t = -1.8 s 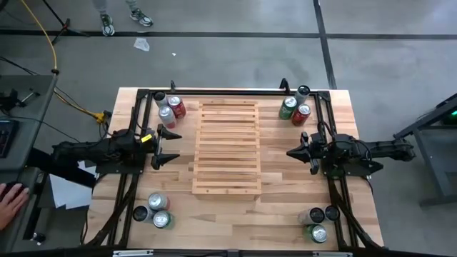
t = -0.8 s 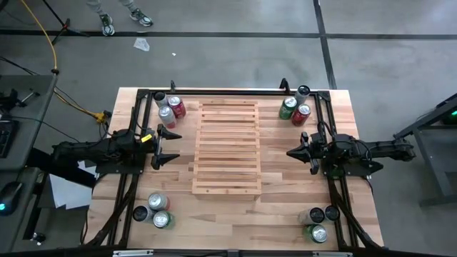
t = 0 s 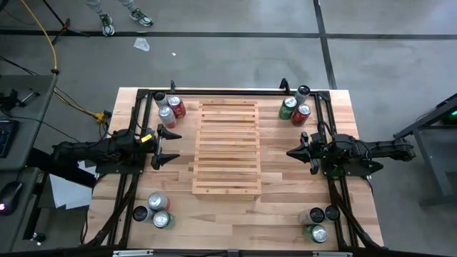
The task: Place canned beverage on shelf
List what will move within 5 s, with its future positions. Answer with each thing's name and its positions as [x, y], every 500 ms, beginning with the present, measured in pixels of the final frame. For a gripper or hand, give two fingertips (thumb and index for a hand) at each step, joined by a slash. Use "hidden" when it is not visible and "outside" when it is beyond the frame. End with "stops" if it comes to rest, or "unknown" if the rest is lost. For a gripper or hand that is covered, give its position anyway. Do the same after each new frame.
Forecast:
robot's right gripper: [286, 154]/[286, 154] [286, 154]/[286, 154] [286, 154]/[286, 154] [286, 154]/[286, 154] [286, 154]/[286, 154] [286, 154]/[286, 154] [286, 154]/[286, 154] [294, 134]/[294, 134] [306, 102]/[306, 102] [300, 98]/[309, 97] [297, 86]/[312, 89]

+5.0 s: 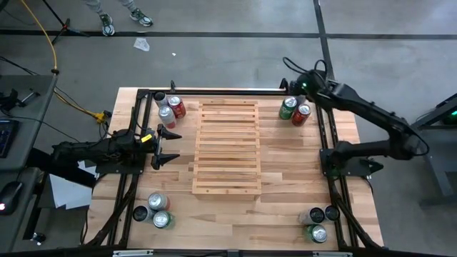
tall silver can with black lid: [301, 96] [301, 96] [301, 96] [301, 96] [292, 88] [275, 73] [260, 91] [248, 99] stops
robot's right gripper: [297, 86]/[312, 89] [298, 87]/[313, 91] [294, 90]/[309, 94] [297, 92]/[309, 95] [300, 79]/[311, 80] [277, 70]/[284, 60] [254, 104]/[256, 92] [246, 99]/[248, 88] [249, 96]/[250, 85] stops

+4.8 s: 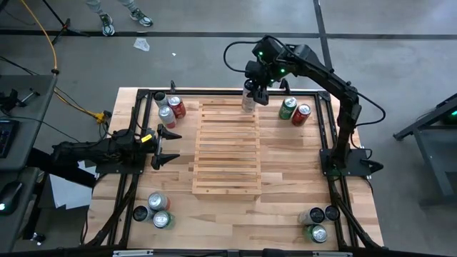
hand on the left: outside [19, 153]/[21, 159] outside outside outside outside outside outside [24, 17]/[25, 22] [66, 26]/[67, 32] [87, 44]/[88, 51]
hand on the right: outside outside outside outside outside outside outside outside outside [81, 9]/[88, 10] [101, 14]/[108, 14]
robot's right gripper: [247, 96]/[248, 83] [247, 95]/[249, 83] [247, 95]/[249, 83] [247, 96]/[249, 83] [247, 95]/[249, 83] [246, 95]/[248, 83] [246, 95]/[248, 83] [245, 97]/[247, 85] [246, 95]/[248, 83] [246, 97]/[248, 80] [244, 90]/[247, 71]

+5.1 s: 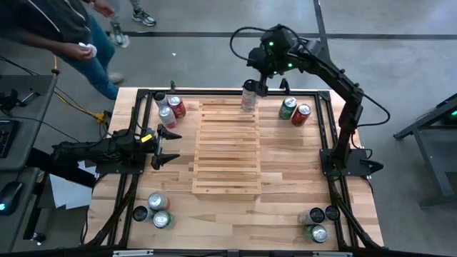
hand on the left: [91, 49]/[91, 55] [106, 42]/[107, 48] [107, 49]/[107, 55] [108, 56]/[108, 62] [103, 64]/[102, 69] [102, 73]/[100, 78] [116, 77]/[114, 82] [136, 82]/[135, 86] [148, 83]/[148, 88] [119, 76]/[118, 81] [72, 52]/[69, 57]
hand on the right: [106, 15]/[114, 15] [95, 9]/[101, 9] outside outside [121, 18]/[127, 20] [132, 16]/[139, 18] [132, 19]/[138, 21] [126, 19]/[133, 21] [121, 18]/[128, 20] [122, 18]/[128, 20] [124, 12]/[129, 15]
robot's left gripper: [182, 138]/[179, 155] [182, 138]/[179, 155] [182, 138]/[179, 155] [182, 138]/[179, 155] [182, 138]/[179, 155] [182, 138]/[179, 155] [177, 129]/[172, 140] [172, 111]/[172, 119] [167, 95]/[181, 100] [179, 92]/[193, 97] [170, 104]/[185, 106]
robot's right gripper: [243, 87]/[247, 67] [244, 80]/[249, 60] [261, 84]/[265, 63] [275, 106]/[278, 89] [282, 105]/[290, 93] [276, 103]/[285, 94] [271, 96]/[279, 90] stops

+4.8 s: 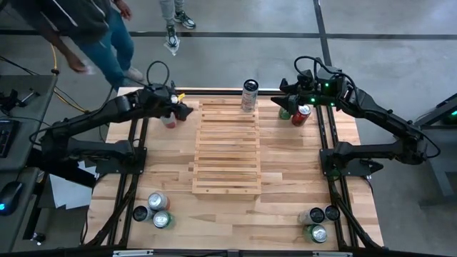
tall patterned silver can with black lid: hidden hidden [163, 103] [163, 103] [163, 103] [162, 101] [162, 89] [168, 80] [176, 100] [182, 137] [193, 161]
hand on the left: [86, 67]/[83, 72] [55, 36]/[52, 41] [38, 28]/[34, 33] [31, 18]/[28, 22] outside outside outside [45, 5]/[40, 9] outside outside outside
hand on the right: [124, 17]/[130, 19] [119, 6]/[124, 9] [100, 3]/[104, 5] outside outside outside outside outside outside outside outside
robot's left gripper: [178, 105]/[192, 109] [160, 100]/[176, 100] [149, 96]/[167, 94] [151, 99]/[168, 96] [152, 100]/[169, 97] [155, 98]/[166, 97] [143, 88]/[154, 85] [147, 59]/[155, 62] [152, 90]/[147, 105] [170, 115]/[161, 132] [184, 150]/[171, 165]

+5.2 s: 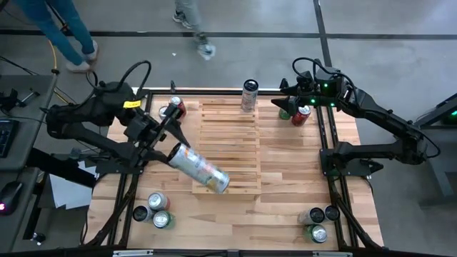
tall patterned silver can with black lid: [199, 168] [225, 109] [226, 128] [231, 118] [230, 113] [228, 111] [226, 110] [226, 109] [237, 111] [263, 122] [261, 124]
robot's left gripper: [190, 147]/[178, 164] [214, 101]/[216, 117] [219, 116]/[219, 130] [221, 107]/[226, 119] [218, 103]/[225, 112] [219, 103]/[225, 111] [219, 101]/[225, 110] [219, 101]/[226, 111] [194, 85]/[201, 100] [183, 91]/[189, 101] [177, 81]/[181, 92]
robot's right gripper: [271, 100]/[279, 91] [271, 98]/[278, 90] [256, 125]/[254, 106] [236, 124]/[243, 101] [226, 122]/[235, 99] [222, 120]/[232, 98] [220, 117]/[227, 101] [221, 113]/[227, 100] [233, 115]/[239, 102] [264, 125]/[270, 115] [258, 124]/[261, 114]

